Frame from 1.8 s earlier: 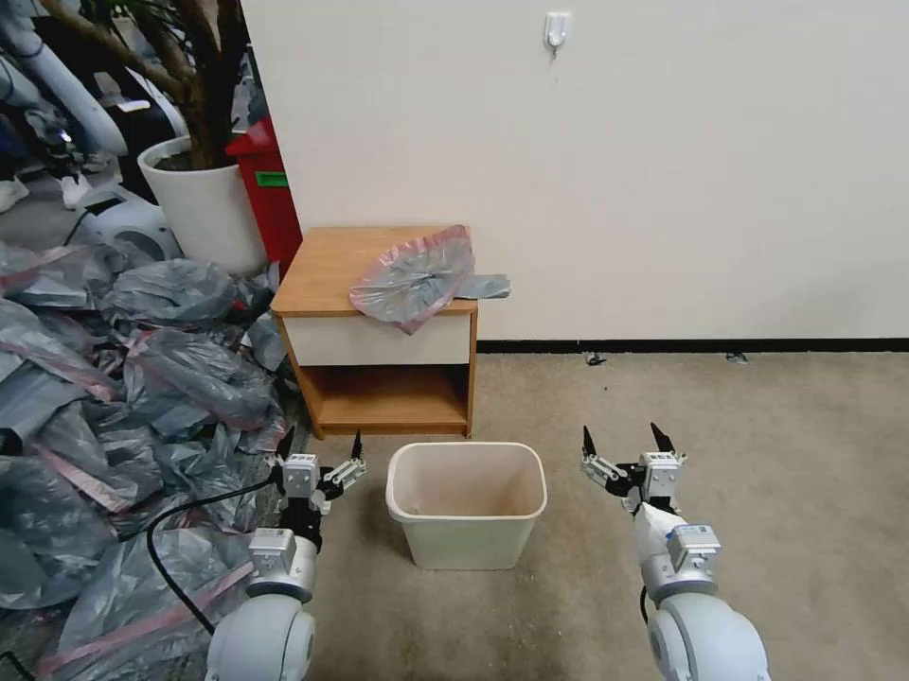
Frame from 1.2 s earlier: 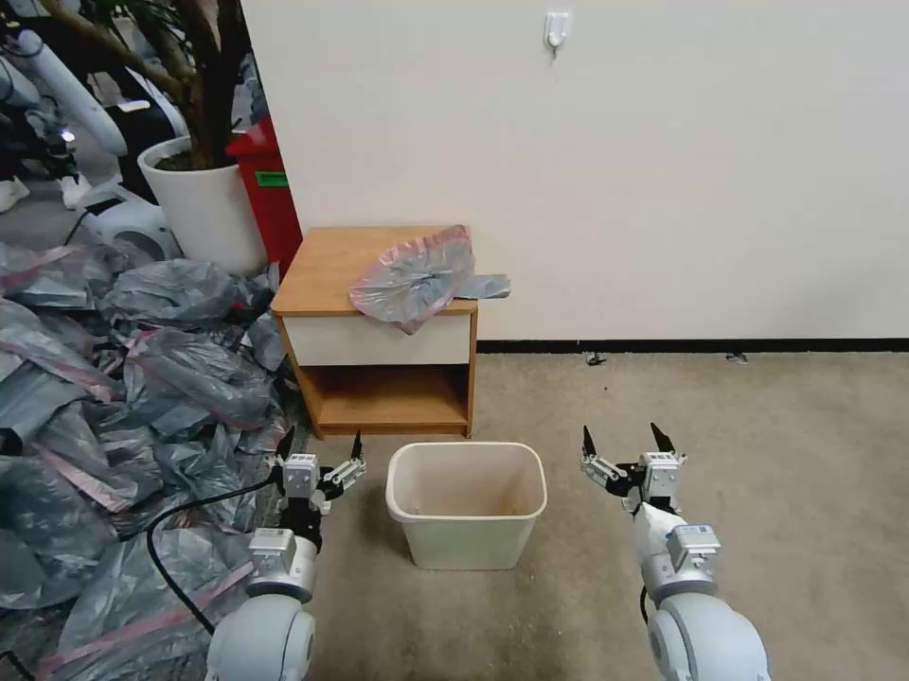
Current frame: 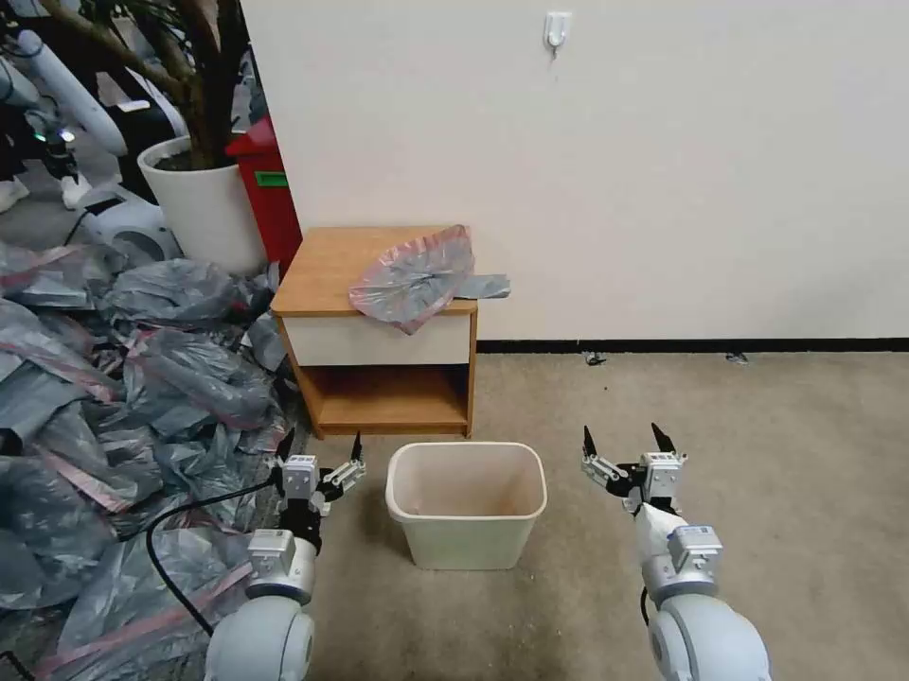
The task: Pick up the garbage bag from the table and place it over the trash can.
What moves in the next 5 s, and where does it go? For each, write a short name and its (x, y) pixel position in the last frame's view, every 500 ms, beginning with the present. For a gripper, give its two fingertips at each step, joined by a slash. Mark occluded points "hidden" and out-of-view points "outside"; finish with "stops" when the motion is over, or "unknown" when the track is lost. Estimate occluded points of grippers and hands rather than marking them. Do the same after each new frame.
gray garbage bag: (422, 279) (422, 279) (422, 279) (422, 279) (422, 279) (422, 279) (422, 279) (422, 279) (423, 279) (424, 284) (420, 306)
robot's left gripper: (295, 432)/(359, 434) (274, 445)/(343, 448) (270, 444)/(337, 445) (261, 453)/(327, 448) (247, 461)/(313, 454) (224, 467)/(292, 456) (211, 468)/(280, 455) (204, 468)/(274, 455) (205, 472)/(275, 459) (208, 476)/(278, 463) (211, 477)/(280, 464)
robot's right gripper: (653, 427)/(587, 429) (694, 424)/(621, 414) (665, 409)/(602, 397) (576, 373)/(560, 330) (513, 330)/(509, 281) (488, 312)/(481, 264) (490, 306)/(482, 260) (488, 294)/(483, 270) (488, 286)/(487, 279) (492, 290)/(492, 289) (488, 288)/(488, 288)

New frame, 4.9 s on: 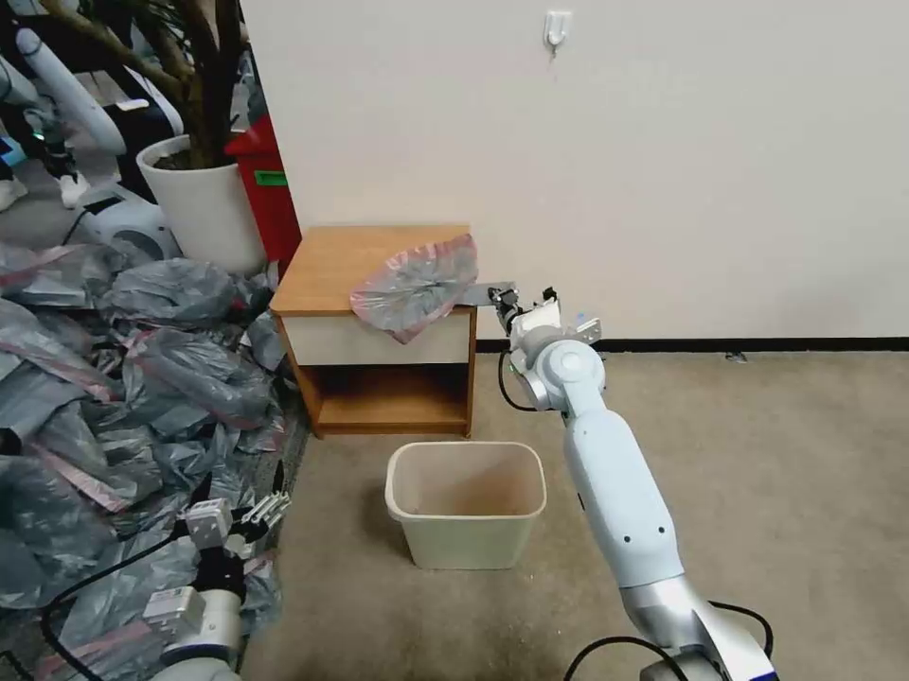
gray garbage bag: (425, 288) (402, 376) (378, 464) (376, 497) (385, 494) (400, 491) (417, 482) stops
robot's left gripper: (212, 477)/(281, 464) (212, 476)/(281, 463) (220, 474)/(288, 462) (220, 478)/(288, 465) (227, 478)/(294, 466) (231, 472)/(299, 463) (237, 466)/(305, 458) (290, 416)/(348, 414) (401, 475)/(449, 461) (376, 491)/(428, 473) (371, 496)/(422, 479)
robot's right gripper: (491, 290)/(491, 290) (492, 300)/(492, 300) (439, 431)/(439, 430) (447, 468)/(447, 468) (468, 475)/(463, 471) (499, 478)/(468, 460) (529, 473)/(485, 448) (536, 470)/(493, 443) (548, 479)/(505, 450) (548, 488)/(504, 459) (547, 494)/(506, 467)

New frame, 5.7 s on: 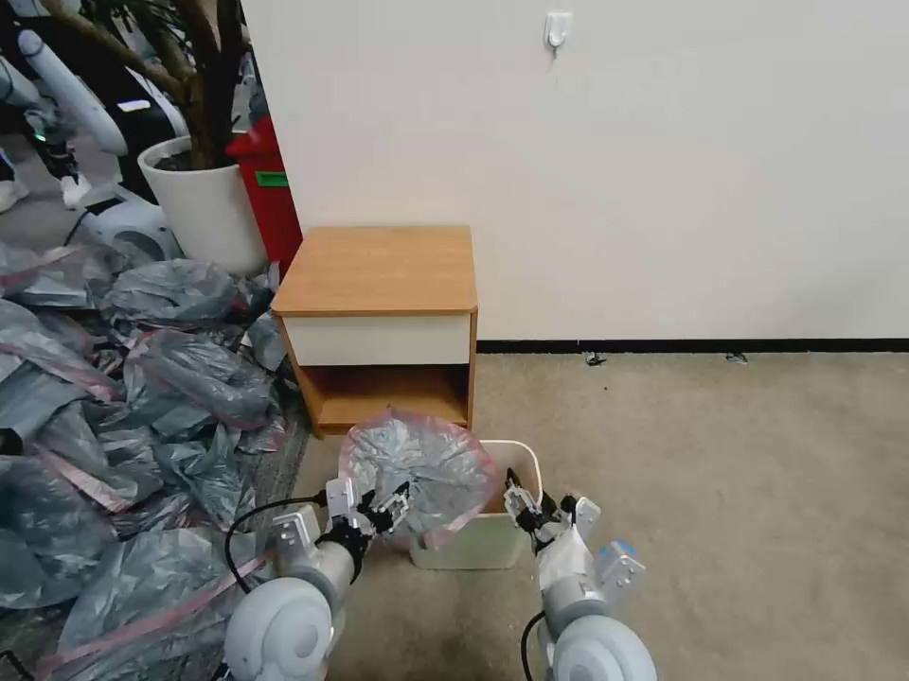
gray garbage bag: (416, 475) (411, 473) (409, 472) (411, 474) (419, 478) (424, 478) (419, 473) (406, 465) (393, 457) (387, 465) (386, 468)
cream plastic trash can: (462, 502) (458, 502) (456, 502) (457, 503) (460, 504) (462, 507) (456, 500) (446, 487) (435, 474) (427, 481) (428, 483)
robot's left gripper: (374, 495)/(409, 486) (367, 496)/(394, 490) (367, 491)/(393, 486) (367, 490)/(394, 487) (380, 497)/(406, 494) (391, 496)/(398, 495) (394, 488)/(400, 487) (378, 459)/(384, 459) (361, 454)/(367, 455) (355, 461)/(361, 462) (355, 463)/(361, 464)
robot's right gripper: (541, 493)/(510, 472) (536, 493)/(513, 477) (534, 495)/(512, 480) (533, 493)/(516, 482) (541, 491)/(526, 481) (542, 490)/(530, 481) (549, 483)/(537, 474) (513, 463)/(483, 450) (487, 469)/(435, 475) (460, 463)/(407, 470) (450, 459)/(402, 466)

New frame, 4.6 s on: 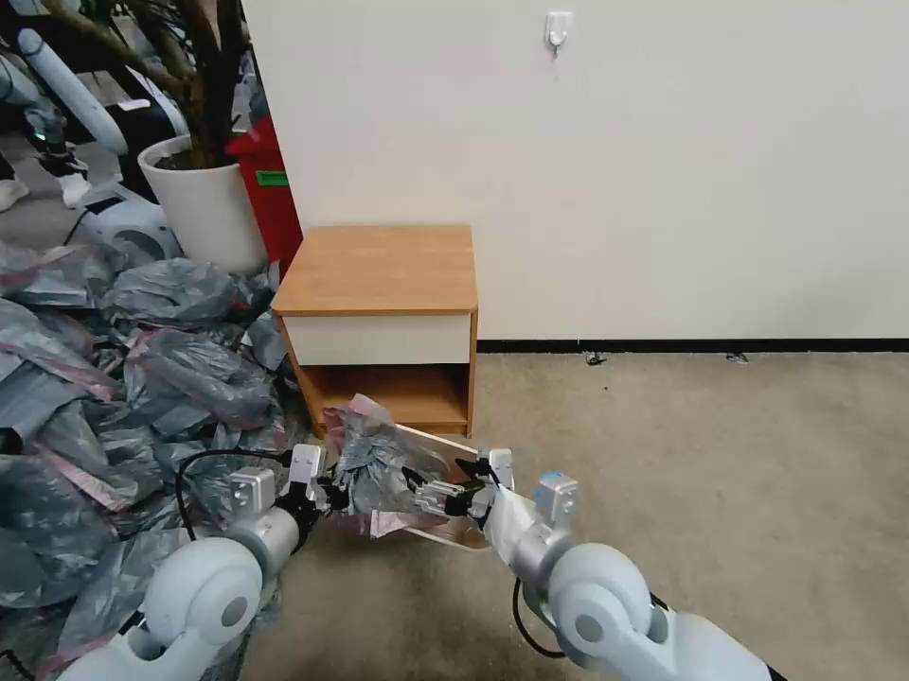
gray garbage bag: (386, 467) (386, 468) (389, 471) (391, 473) (395, 472) (403, 459) (410, 451) (418, 444) (419, 433) (416, 422) (412, 416)
cream plastic trash can: (426, 482) (429, 484) (429, 488) (429, 492) (430, 495) (431, 490) (426, 468) (422, 455) (422, 446) (419, 441) (418, 435)
robot's left gripper: (354, 462)/(360, 463) (355, 464)/(361, 465) (357, 465)/(363, 465) (356, 471)/(362, 471) (359, 481)/(365, 482) (363, 473)/(368, 474) (354, 450)/(359, 451) (348, 430)/(353, 430) (358, 420)/(363, 419) (348, 414)/(353, 412) (345, 419)/(350, 417)
robot's right gripper: (458, 462)/(405, 469) (446, 457)/(403, 463) (430, 458)/(415, 460) (423, 458)/(423, 458) (420, 431)/(420, 431) (451, 416)/(450, 416) (480, 422)/(480, 422) (504, 433)/(504, 433) (513, 458)/(511, 457) (515, 468)/(514, 468) (554, 403)/(544, 400)

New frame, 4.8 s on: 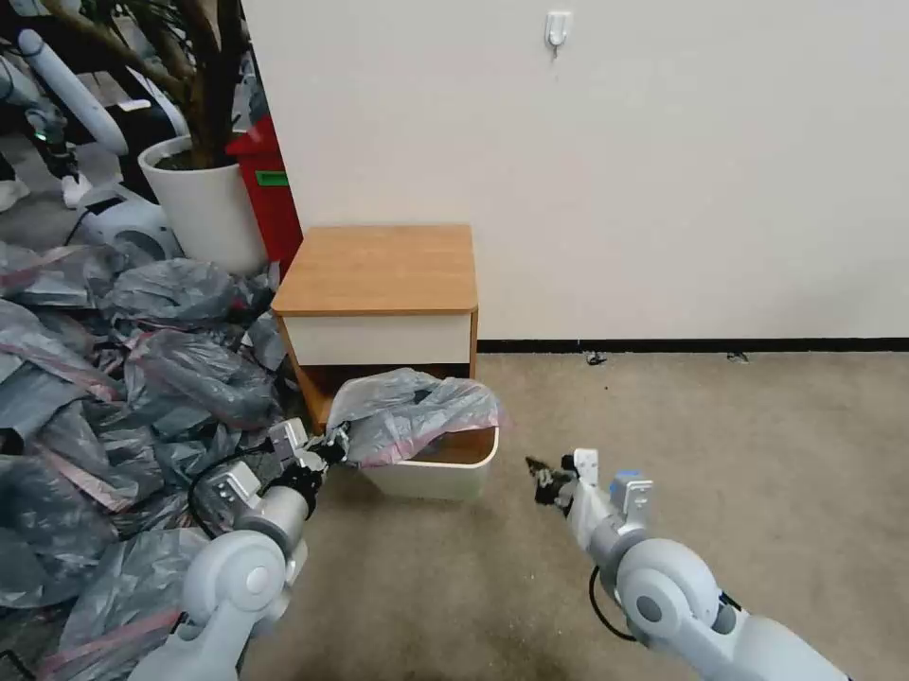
robot's right gripper: (531, 457)/(530, 457) (507, 424)/(484, 406) (477, 450)/(443, 411) (469, 445)/(439, 409) (459, 430)/(446, 415) (457, 418)/(457, 418) (461, 415)/(461, 415) (472, 436)/(472, 435) (484, 447)/(484, 447) (496, 453)/(494, 452) (520, 469)/(496, 456)

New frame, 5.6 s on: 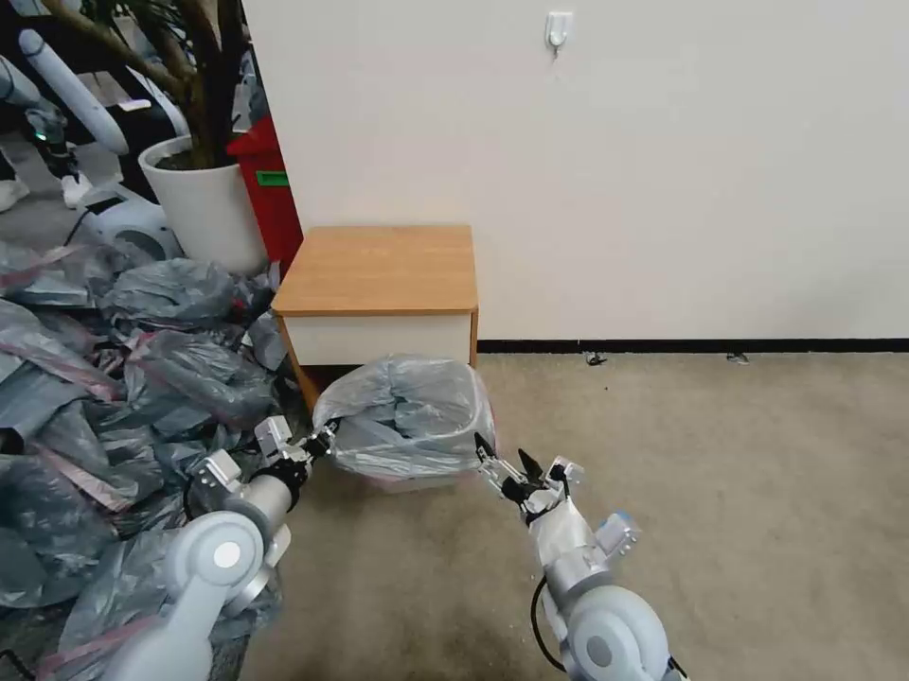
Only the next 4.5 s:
gray garbage bag: (405, 420) (400, 427) (395, 434) (392, 442) (394, 443) (394, 446) (397, 449) (401, 450) (405, 451) (410, 449)
cream plastic trash can: (406, 423) (402, 427) (397, 432) (395, 437) (397, 440) (396, 443) (399, 445) (403, 446) (407, 448) (411, 451)
robot's left gripper: (336, 422)/(339, 419) (325, 419)/(328, 416) (313, 418)/(316, 416) (328, 416)/(331, 415) (332, 418)/(335, 417) (333, 419)/(337, 418) (330, 422)/(333, 421) (332, 423)/(335, 422) (339, 423)/(342, 422) (349, 430)/(352, 429)
robot's right gripper: (520, 452)/(478, 436) (533, 432)/(498, 415) (488, 438)/(472, 445) (479, 448)/(464, 460) (477, 446)/(466, 457) (470, 451)/(467, 454) (472, 458)/(472, 458) (475, 454)/(475, 454) (485, 460)/(485, 461) (497, 465)/(497, 465)

